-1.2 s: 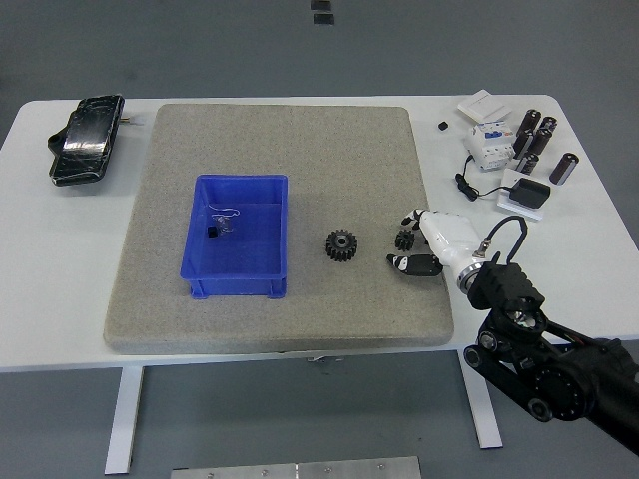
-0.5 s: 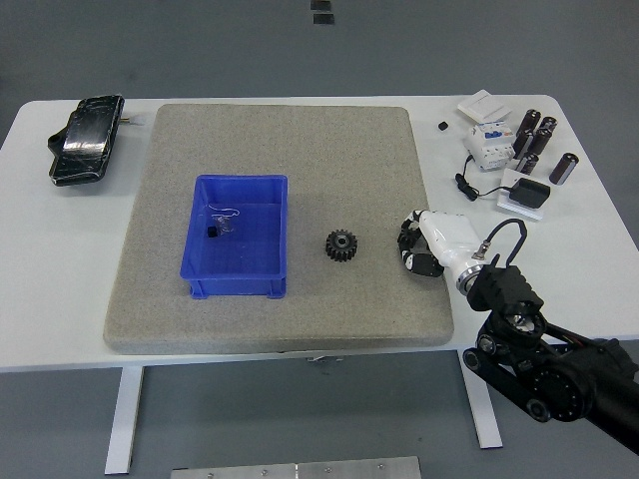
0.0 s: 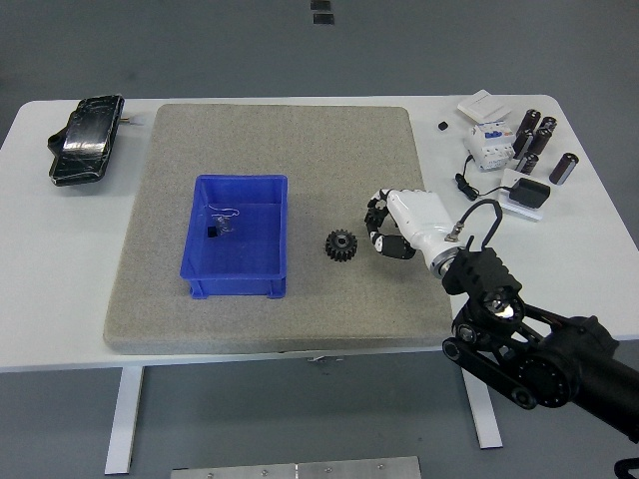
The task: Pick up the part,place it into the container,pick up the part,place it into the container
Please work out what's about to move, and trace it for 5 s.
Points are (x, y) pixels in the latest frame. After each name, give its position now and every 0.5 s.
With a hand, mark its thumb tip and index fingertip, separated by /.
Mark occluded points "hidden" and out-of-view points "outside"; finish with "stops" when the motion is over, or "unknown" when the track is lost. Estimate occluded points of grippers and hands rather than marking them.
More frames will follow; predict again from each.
small black gear: (374, 219) (249, 227) hidden (227, 262) (227, 262) (227, 263) (227, 263) (227, 263) (227, 263) (234, 259) (235, 257)
large black gear: (341, 245) hidden (341, 245) (341, 245) (341, 245) (341, 245) (335, 236) (280, 230) (242, 239) (256, 262) (257, 265)
white and black robot hand: (371, 232)/(369, 209) (249, 242)/(242, 214) (239, 258)/(229, 223) (292, 233)/(301, 173) (317, 251)/(328, 195) (331, 268)/(336, 225) (330, 253)/(330, 219) (277, 248)/(273, 211) (240, 260)/(234, 216) (232, 242)/(240, 181) (315, 185)/(333, 136)

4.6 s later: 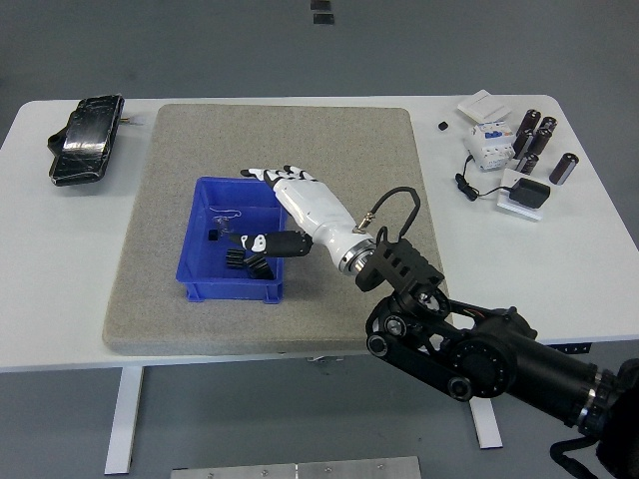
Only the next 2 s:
white and black robot hand: (231, 237)/(242, 172) (337, 172)/(356, 127) (430, 140)/(448, 113) (479, 144)/(489, 128) (481, 144)/(490, 133)

